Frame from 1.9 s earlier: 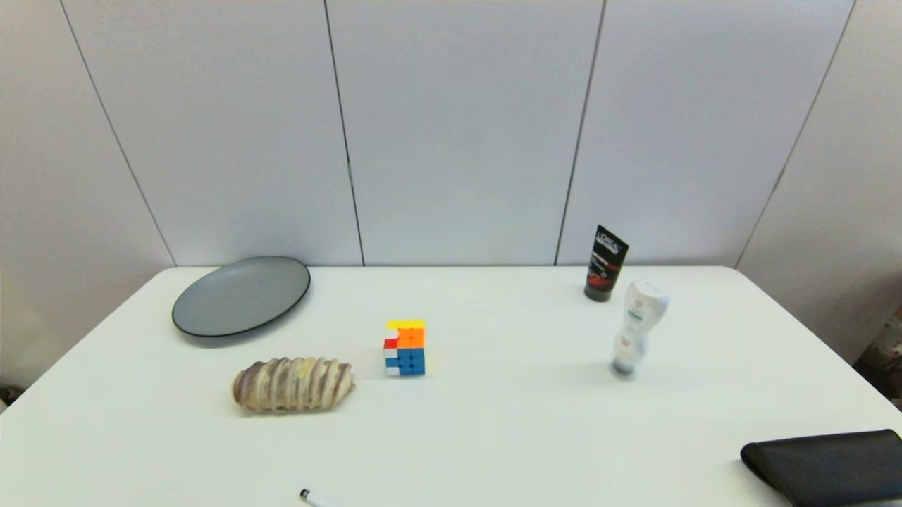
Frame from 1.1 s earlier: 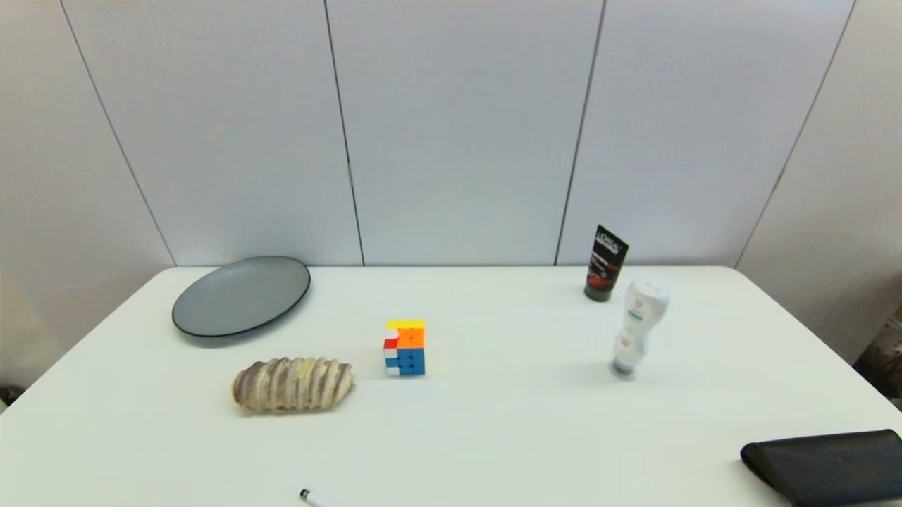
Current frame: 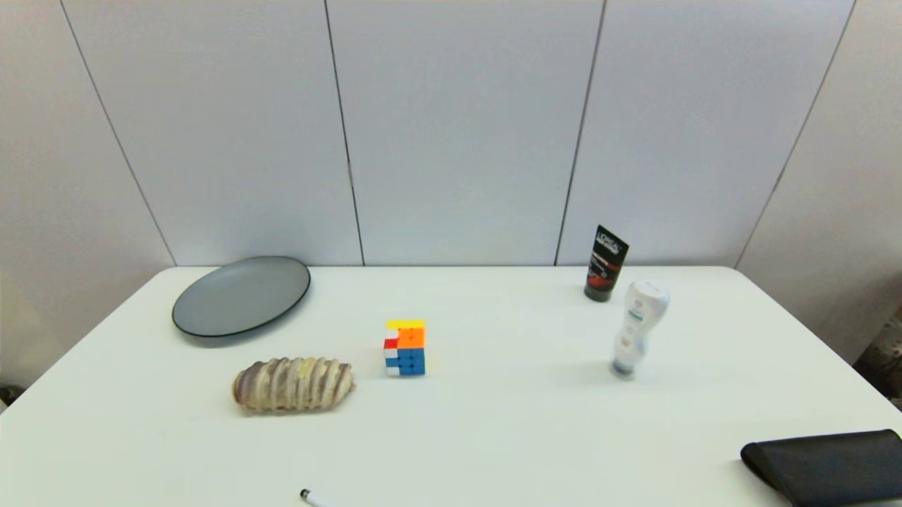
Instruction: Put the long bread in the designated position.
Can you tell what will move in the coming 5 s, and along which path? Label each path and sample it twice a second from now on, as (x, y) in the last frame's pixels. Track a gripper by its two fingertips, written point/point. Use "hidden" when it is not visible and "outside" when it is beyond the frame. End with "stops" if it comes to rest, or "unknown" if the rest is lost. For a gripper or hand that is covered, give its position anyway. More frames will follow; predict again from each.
long striped bread: (293, 384) (293, 384) (293, 384) (293, 384) (293, 384) (293, 384) (293, 384) (293, 386) (271, 383) (227, 378) (188, 375)
robot's left gripper: outside outside (81, 391)/(140, 463) (212, 323)/(216, 402) (287, 322)/(275, 393) (302, 344)/(288, 412) (303, 356)/(288, 423) (301, 369)/(294, 398) (289, 370)/(288, 375) (236, 371)/(235, 376) (178, 368)/(176, 373)

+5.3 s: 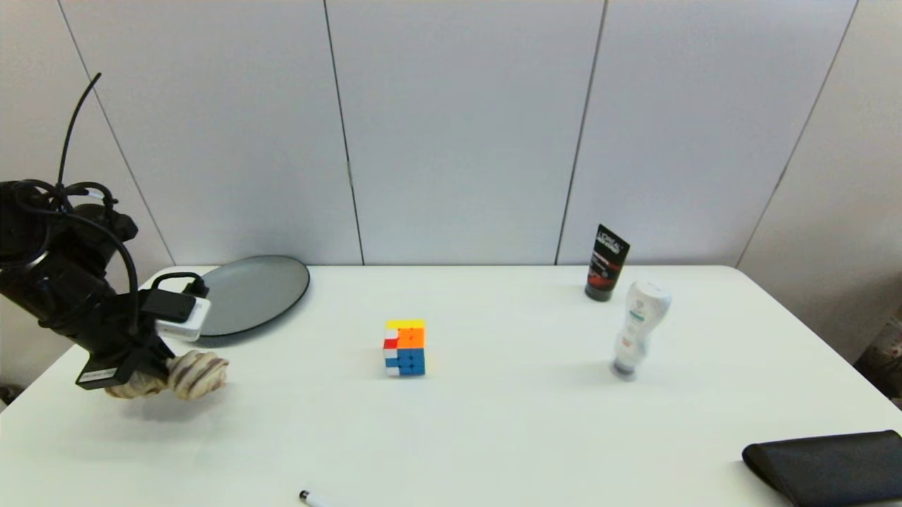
robot's left gripper: (172, 370)/(169, 375) (179, 361)/(176, 366) (182, 361)/(179, 366) (179, 362)/(176, 366) (180, 360)/(178, 364) (189, 346)/(172, 378) (192, 338)/(166, 387) (182, 329)/(150, 388) (136, 279)/(123, 354) (36, 286)/(93, 365) outside/(64, 414)

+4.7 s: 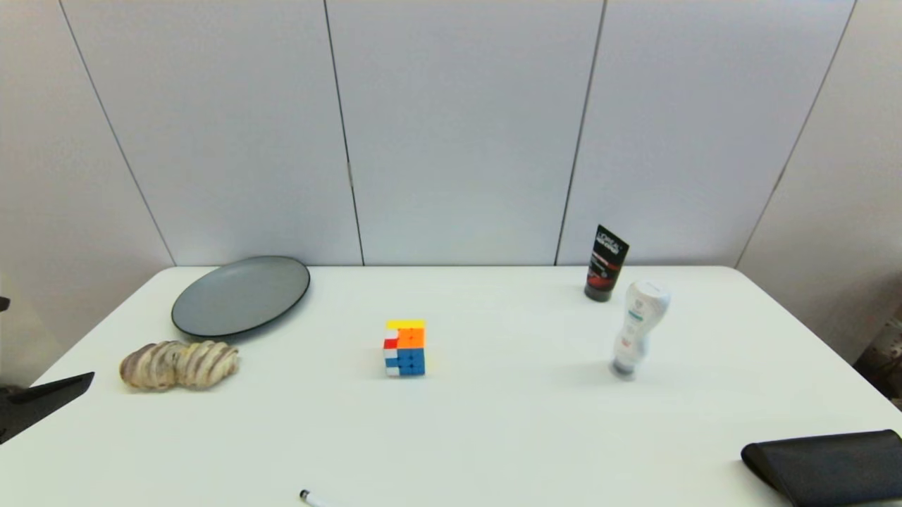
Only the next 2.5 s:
robot's left gripper: (6, 305)/(90, 375) outside/(62, 468) outside outside outside outside

